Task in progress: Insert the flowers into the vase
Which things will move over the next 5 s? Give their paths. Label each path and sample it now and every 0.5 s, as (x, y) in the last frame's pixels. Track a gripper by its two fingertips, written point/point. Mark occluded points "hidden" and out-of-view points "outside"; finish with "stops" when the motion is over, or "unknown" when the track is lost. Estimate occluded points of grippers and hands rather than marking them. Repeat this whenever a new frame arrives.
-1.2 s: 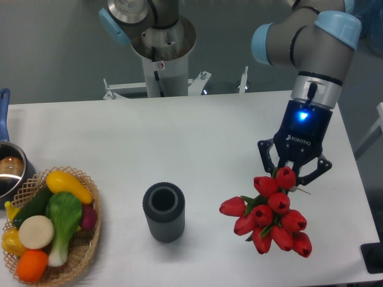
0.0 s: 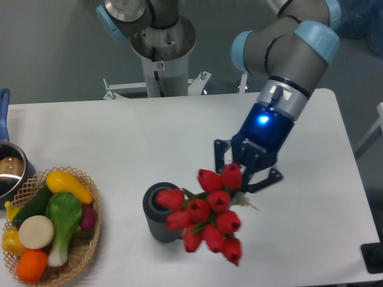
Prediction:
red tulip bouquet: (208, 212) (161, 177) (141, 147) (139, 137) (142, 137) (144, 140) (144, 145) (141, 153) (143, 166) (147, 175) (149, 178)
gripper: (229, 209)/(219, 203) (176, 184)/(167, 176) (151, 160)/(144, 151) (151, 155)/(144, 147) (155, 157)/(149, 150) (157, 156)/(151, 150) (155, 160)/(149, 154) (152, 165)/(147, 158) (152, 178)/(147, 171) (156, 185)/(151, 178) (158, 186)/(152, 179)

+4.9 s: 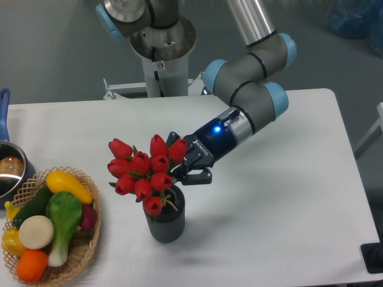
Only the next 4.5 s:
red tulip bouquet: (149, 178) (150, 182) (150, 186) (152, 189) (153, 192) (153, 195) (152, 192) stops
gripper: (158, 186)/(153, 179) (160, 193)/(155, 186) (159, 193)/(154, 187) (159, 195)/(154, 189) (163, 199)/(156, 191) (176, 203)/(160, 185) (191, 203)/(165, 175) (206, 197)/(180, 173) (255, 190)/(223, 170) (314, 134)/(277, 126)

